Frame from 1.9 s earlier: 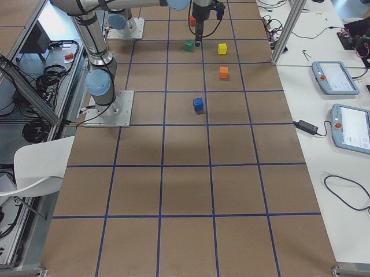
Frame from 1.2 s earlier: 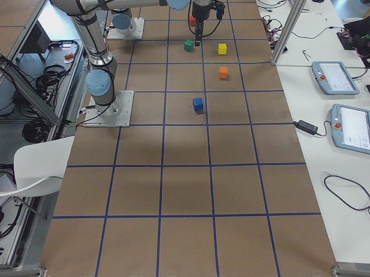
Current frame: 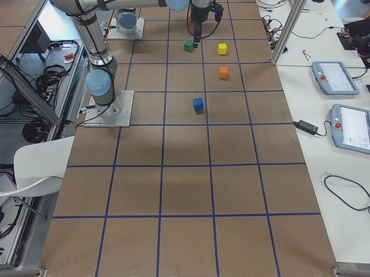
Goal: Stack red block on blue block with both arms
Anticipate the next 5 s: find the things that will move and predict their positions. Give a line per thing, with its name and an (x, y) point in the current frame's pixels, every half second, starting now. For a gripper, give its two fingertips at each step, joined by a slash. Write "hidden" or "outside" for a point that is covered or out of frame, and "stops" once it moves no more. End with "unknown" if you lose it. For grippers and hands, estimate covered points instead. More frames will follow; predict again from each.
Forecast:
red block: (193, 21) hidden hidden (201, 36) (201, 45) (200, 54) (200, 61) stops
robot's left gripper: (191, 15)/(192, 21) (193, 17)/(194, 21) (201, 17)/(201, 21) (199, 34)/(199, 39) (199, 50)/(199, 55) (199, 55)/(200, 61) (205, 36)/(206, 44) outside outside stops
robot's right gripper: (195, 36)/(195, 47) (193, 36)/(193, 47) (193, 36)/(193, 47) (193, 36)/(193, 47) (193, 37)/(193, 48) (192, 37)/(192, 48) (193, 38)/(193, 49) (196, 42)/(195, 53) (205, 46)/(206, 58) (212, 48)/(214, 59) (212, 46)/(214, 56)

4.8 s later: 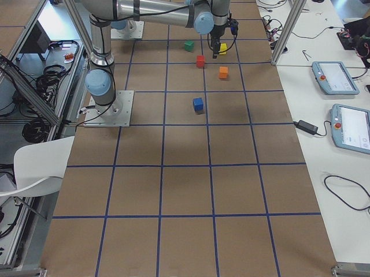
red block: (200, 61) (200, 61) (200, 61) (200, 61) (200, 61) (200, 61) (200, 61) (200, 61) (203, 58) (204, 62) (206, 69)
robot's right gripper: (212, 47)/(214, 57) (212, 43)/(215, 53) (211, 45)/(214, 55) (209, 51)/(211, 60) (207, 51)/(208, 61) (203, 54)/(202, 63) (201, 56)/(200, 65) (201, 57)/(200, 63) (204, 54)/(203, 60) (207, 59)/(206, 65) (206, 65)/(207, 72)

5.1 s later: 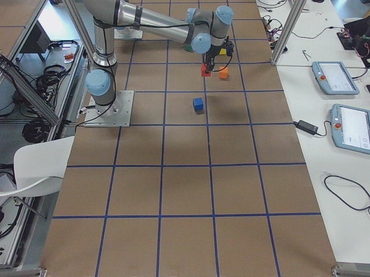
red block: (206, 70) (203, 82) (201, 91) (200, 94) (199, 97) stops
robot's right gripper: (206, 67)/(207, 74) (204, 80)/(205, 87) (201, 90)/(203, 97) (199, 94)/(201, 102) (199, 94)/(201, 101) (198, 95)/(200, 102) (198, 92)/(201, 103) (201, 83)/(205, 96) (199, 60)/(202, 73) (198, 47)/(201, 59) (197, 41)/(198, 52)

